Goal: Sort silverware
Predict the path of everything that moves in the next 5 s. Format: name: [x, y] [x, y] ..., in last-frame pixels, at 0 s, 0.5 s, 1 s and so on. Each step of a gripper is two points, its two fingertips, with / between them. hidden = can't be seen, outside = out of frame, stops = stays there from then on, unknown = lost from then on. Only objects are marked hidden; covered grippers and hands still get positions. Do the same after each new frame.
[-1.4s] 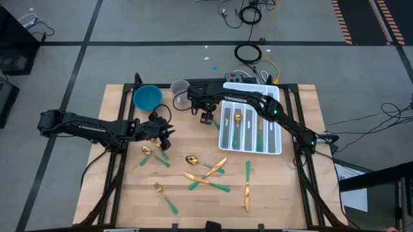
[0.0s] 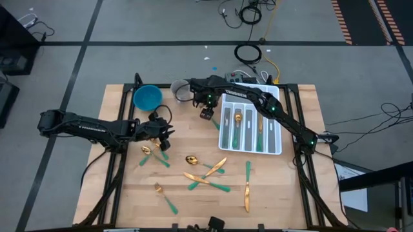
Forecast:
gold fork with green handle: [211, 117] [211, 117] [211, 117] [211, 116] [212, 113] [212, 113] [212, 113] [211, 111] [209, 106] [207, 100] [209, 94]
robot's right gripper: [208, 114]/[211, 107] [197, 108]/[199, 96] [205, 112]/[209, 100] [208, 115]/[212, 104] [210, 111]/[212, 106] [210, 108]/[210, 108] [209, 111]/[213, 104] [215, 112]/[218, 108] [221, 109]/[221, 108] [203, 106]/[203, 106] [207, 96]/[207, 96]

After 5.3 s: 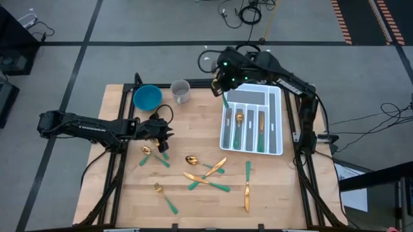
gold fork with green handle: [220, 91] [221, 102] hidden hidden hidden hidden [234, 107] [230, 119] [230, 120] [230, 122] [229, 126]
robot's left gripper: [172, 130]/[174, 134] [173, 134]/[174, 139] [174, 137]/[174, 141] [179, 140]/[180, 144] [182, 138]/[183, 142] stops
robot's right gripper: [220, 87]/[220, 87] [215, 99]/[215, 99] [216, 132]/[216, 132] [183, 170]/[183, 170] [213, 64]/[213, 64] [227, 88]/[227, 88] [230, 106]/[230, 106] [228, 116]/[228, 116] [228, 119]/[228, 119] [229, 119]/[229, 119] [228, 124]/[228, 124]

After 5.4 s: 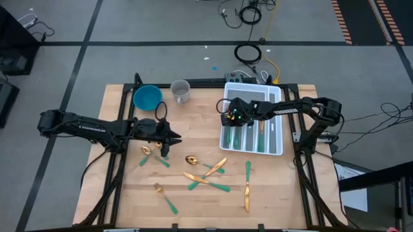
robot's right gripper: [226, 124]/[229, 124] [226, 114]/[230, 114] [230, 114]/[230, 114] [229, 120]/[229, 120] [226, 118]/[226, 118] [226, 120]/[226, 120] [227, 121]/[227, 121] [228, 119]/[228, 119] [227, 120]/[227, 120] [226, 116]/[226, 116] [224, 113]/[224, 113]

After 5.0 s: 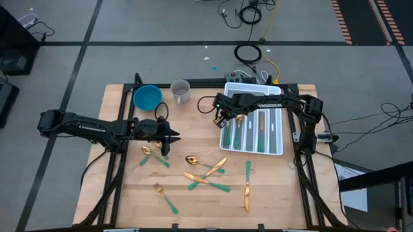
robot's right gripper: [224, 113]/[224, 113] [224, 114]/[224, 114] [227, 115]/[227, 115] [226, 116]/[226, 116] [225, 120]/[228, 117] [226, 121]/[228, 118] [227, 122]/[228, 121] [229, 122]/[229, 122] [234, 116]/[234, 115] [234, 110]/[234, 110] [225, 112]/[225, 112]

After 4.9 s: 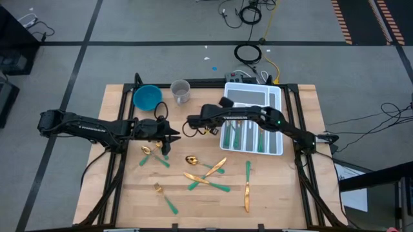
gold fork with green handle: [226, 121] [226, 121] [234, 122] [234, 122] [234, 123] [235, 126] [235, 128] [237, 128] [237, 128] [236, 130] [235, 131]
robot's right gripper: [225, 112]/[225, 112] [227, 111]/[227, 111] [234, 114]/[234, 114] [236, 116]/[236, 116] [233, 121]/[235, 117] [226, 117]/[228, 111] [232, 122]/[236, 117] [236, 127]/[240, 123] [236, 129]/[239, 125] [235, 132]/[239, 128] [234, 134]/[238, 130]

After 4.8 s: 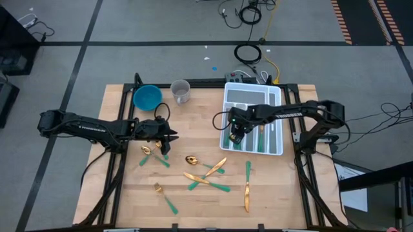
gold fork with green handle: [236, 131] [235, 131] [234, 131] [234, 129] [227, 120] [228, 114] [229, 114] [229, 116] [231, 119] [231, 121] [229, 123]
robot's right gripper: [235, 134]/[238, 130] [234, 135]/[237, 131] [234, 135]/[236, 133] [234, 132]/[235, 132] [226, 123]/[226, 123] [225, 116]/[225, 116] [227, 116]/[227, 116] [226, 119]/[226, 119] [229, 122]/[229, 122] stops

